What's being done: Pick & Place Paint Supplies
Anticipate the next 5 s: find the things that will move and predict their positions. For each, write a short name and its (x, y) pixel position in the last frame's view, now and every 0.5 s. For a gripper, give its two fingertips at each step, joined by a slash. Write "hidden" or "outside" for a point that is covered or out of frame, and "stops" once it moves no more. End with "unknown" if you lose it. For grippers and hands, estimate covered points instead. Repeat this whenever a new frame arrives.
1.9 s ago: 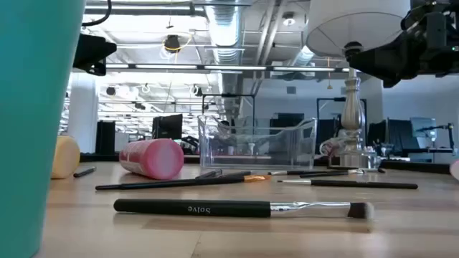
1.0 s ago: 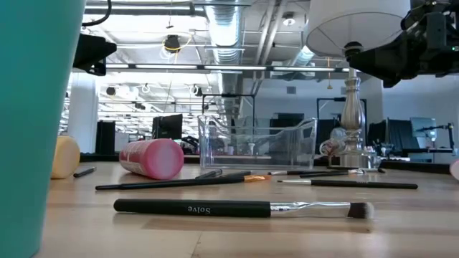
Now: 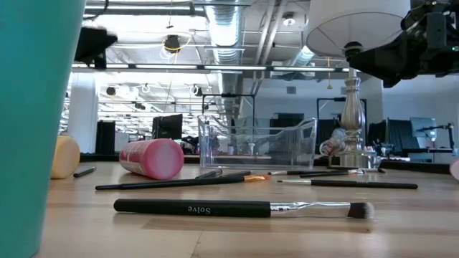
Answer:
robot's left gripper: (117, 29)/(117, 29) outside outside outside outside outside (157, 46)/(157, 45) (135, 85)/(136, 84) (153, 110)/(153, 110) (170, 111)/(170, 110) (171, 111)/(174, 110)
robot's right gripper: (351, 61)/(349, 65) (351, 61)/(349, 65) (352, 35)/(350, 41) outside/(371, 1) outside outside outside outside outside stops

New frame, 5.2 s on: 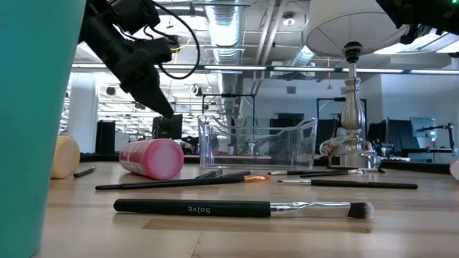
pink paint bottle with white cap: (150, 158) (150, 158) (158, 158) (164, 158) (160, 158) (156, 158) (155, 158) (154, 158) (168, 142) (198, 111) (207, 100)
robot's left gripper: (172, 111)/(172, 109) (157, 125)/(150, 122) (143, 156)/(131, 154) (155, 145)/(143, 142) (153, 143)/(140, 138) (134, 162)/(123, 159) (143, 162)/(134, 159) (143, 162)/(136, 159) (157, 147)/(150, 143) (194, 111)/(190, 106) (197, 110)/(194, 104)
robot's right gripper: outside outside outside outside outside outside outside/(366, 1) (325, 13)/(327, 25) (275, 29)/(278, 42) (250, 61)/(254, 69) (243, 51)/(243, 64)

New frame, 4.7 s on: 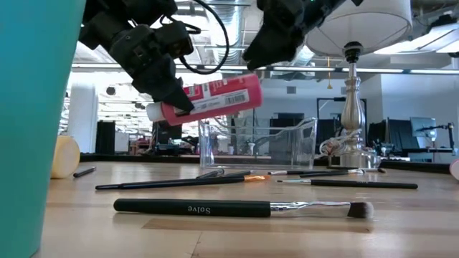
pink paint bottle with white cap: (207, 100) (207, 100) (210, 98) (212, 95) (209, 88) (205, 81) hidden hidden hidden hidden hidden
robot's left gripper: (196, 109)/(193, 104) (196, 109)/(193, 103) (200, 106)/(196, 101) (204, 102)/(200, 97) (205, 99)/(202, 94) outside outside outside outside outside outside
robot's right gripper: (243, 58)/(247, 67) (234, 51)/(235, 65) (233, 89)/(236, 97) (235, 92)/(237, 98) (236, 93)/(237, 97) (226, 82)/(228, 86) (240, 25)/(240, 37) outside outside stops

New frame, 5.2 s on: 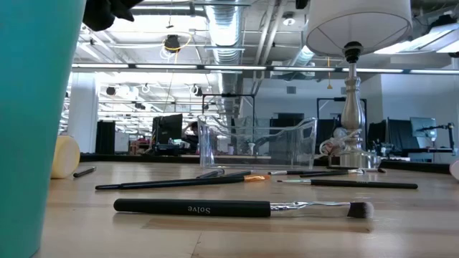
pink paint bottle with white cap: hidden hidden hidden hidden hidden (268, 0) (268, 0) (268, 0) (268, 0) (269, 10) (269, 27)

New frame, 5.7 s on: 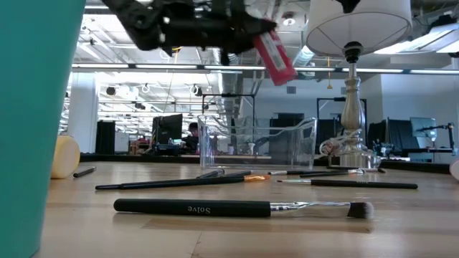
pink paint bottle with white cap: (270, 51) (285, 96) (280, 100) (285, 120) (286, 125) (286, 130) (287, 135) stops
robot's left gripper: (274, 34)/(277, 28) (285, 80)/(290, 77) (280, 85)/(286, 83) (286, 104)/(292, 102) (286, 116)/(293, 114) (286, 116)/(292, 115) (286, 117)/(295, 115) (285, 117)/(295, 115) (285, 119)/(294, 118) (281, 124)/(296, 123) (278, 121)/(293, 120)

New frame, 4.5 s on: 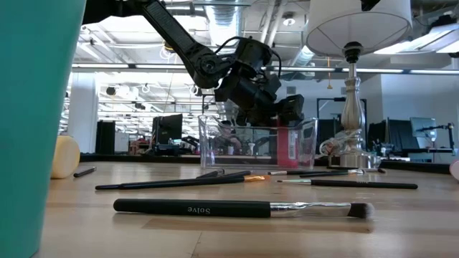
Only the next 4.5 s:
robot's left gripper: (281, 124)/(296, 123) (278, 121)/(293, 120) (271, 111)/(287, 110) (260, 105)/(270, 100) (209, 39)/(206, 21) outside outside outside outside outside
robot's right gripper: outside outside outside outside outside outside outside/(260, 10) (173, 25)/(181, 42) (94, 51)/(112, 68) (35, 90)/(65, 100)

